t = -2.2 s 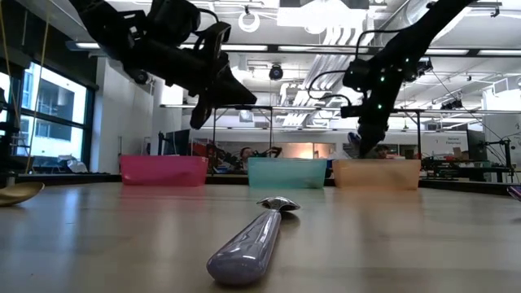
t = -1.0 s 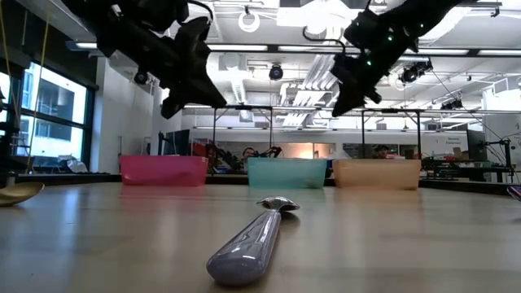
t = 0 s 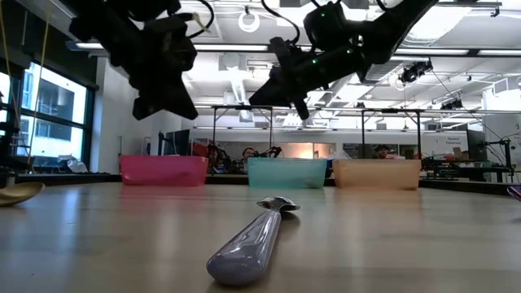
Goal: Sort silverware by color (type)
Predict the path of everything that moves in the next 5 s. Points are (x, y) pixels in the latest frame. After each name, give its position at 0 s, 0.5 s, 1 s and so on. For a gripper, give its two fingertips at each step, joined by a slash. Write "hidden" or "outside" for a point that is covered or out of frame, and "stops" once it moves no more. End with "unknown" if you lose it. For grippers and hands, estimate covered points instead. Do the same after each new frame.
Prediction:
gold spoon: (18, 194) (18, 194) (18, 194) (18, 194) (18, 194) (20, 195) (42, 188) (128, 121) (193, 75) (220, 50) (228, 49)
robot's left gripper: (197, 117)/(197, 117) (170, 108)/(170, 108) (100, 118)/(100, 118) (34, 129)/(39, 125) outside outside outside (132, 116)/(132, 116) (206, 72)/(206, 72) (221, 50)/(221, 50) (238, 51)/(238, 51)
robot's right gripper: (250, 102)/(250, 102) (239, 108)/(239, 108) (247, 114)/(247, 114) (273, 132)/(273, 132) (275, 130)/(275, 130) (277, 129)/(277, 129) (276, 128)/(276, 128) (264, 108)/(264, 108) (236, 74)/(237, 78) (225, 44)/(227, 61) (227, 61)/(228, 66)

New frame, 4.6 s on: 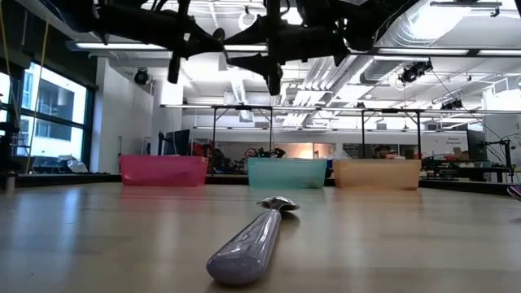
gold spoon: (222, 46) (229, 50) (232, 71) (266, 111) (289, 153) hidden hidden hidden hidden hidden hidden
robot's left gripper: (224, 47)/(224, 47) (239, 54)/(239, 54) (236, 63)/(238, 56) (227, 76)/(229, 68) (228, 73)/(230, 69) (228, 75)/(229, 71) (224, 72)/(225, 69) (201, 68)/(201, 68) (177, 73)/(177, 73) (173, 72)/(173, 72) (171, 73)/(171, 73)
robot's right gripper: (224, 44)/(226, 61) (228, 66)/(228, 67) (243, 77)/(243, 77) (285, 114)/(285, 114) (294, 154)/(294, 154) (295, 164)/(296, 164) (284, 135)/(288, 140) (264, 118)/(264, 118) (299, 100)/(299, 100) (490, 101)/(505, 103) outside

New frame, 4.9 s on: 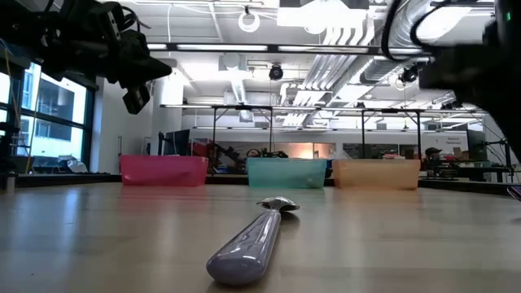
iridescent purple spoon: (515, 193) (519, 192) (514, 194) (508, 197) (401, 168) (361, 129) (353, 149) (363, 160) hidden hidden hidden
robot's left gripper: (172, 72)/(172, 72) (169, 77)/(169, 77) (168, 80)/(168, 80) (168, 83)/(168, 83) (172, 91)/(172, 91) stops
robot's right gripper: outside outside outside outside (390, 173)/(391, 173) (356, 122)/(356, 122) (356, 155)/(356, 155) (368, 167)/(368, 167) (368, 166)/(369, 166) (350, 122)/(351, 123) (304, 106)/(304, 107)

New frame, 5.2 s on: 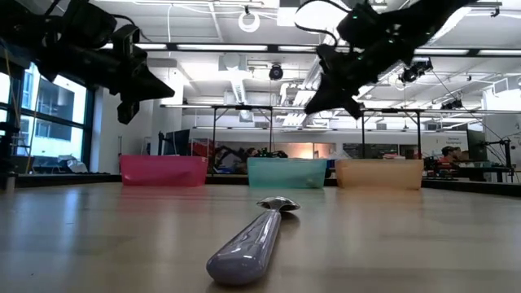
robot's left gripper: (174, 94)/(174, 94) (175, 104)/(175, 104) (220, 104)/(220, 104) (239, 131)/(239, 131) (246, 141)/(255, 136) (245, 141)/(256, 135) (248, 136)/(259, 130) (258, 126)/(270, 117) (272, 106)/(274, 105) (276, 135)/(284, 131) (252, 145)/(278, 135)
robot's right gripper: (304, 112)/(304, 112) (335, 80)/(335, 80) stops

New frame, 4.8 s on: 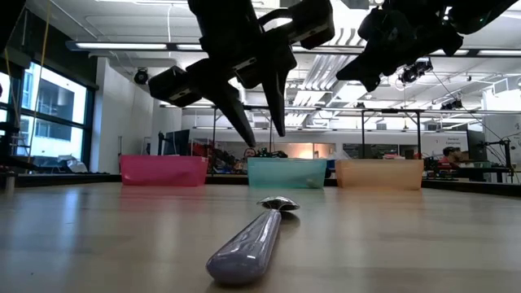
gray-handled silver spoon: (254, 240) (254, 240) (254, 240) (268, 241) (269, 240) (238, 234) (245, 226) (250, 232) (244, 232) (236, 229) (227, 226)
robot's left gripper: (253, 144)/(277, 136) (276, 169)/(307, 157) (234, 208)/(278, 194) (264, 226)/(306, 210) (244, 237)/(274, 229) (248, 222)/(255, 220) (256, 198)/(256, 198) (261, 175)/(261, 175) (279, 173)/(292, 168) (256, 209)/(288, 198) (258, 206)/(285, 198)

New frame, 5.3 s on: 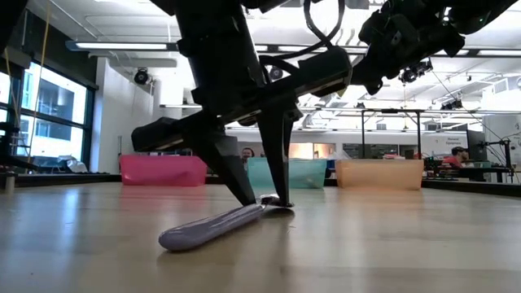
gray-handled silver spoon: (223, 224) (229, 221) (201, 171) (173, 112) (173, 133) (173, 154) hidden hidden hidden hidden hidden
robot's left gripper: (254, 211)/(280, 204) (253, 216)/(254, 215) (231, 172)/(231, 172) (190, 115)/(190, 115) (176, 132)/(176, 132) (175, 150)/(175, 150) (175, 160)/(175, 160) (188, 135)/(188, 135) (200, 107)/(200, 107) (194, 85)/(194, 85) (186, 62)/(186, 62)
robot's right gripper: (341, 82)/(341, 82) (341, 82)/(341, 82) (339, 79)/(339, 79) (335, 82)/(335, 82) (337, 91)/(337, 91) (339, 90)/(339, 90) (339, 90)/(339, 90) (339, 90)/(339, 90) (335, 82)/(335, 82) (324, 51)/(324, 51) (370, 36)/(370, 36)

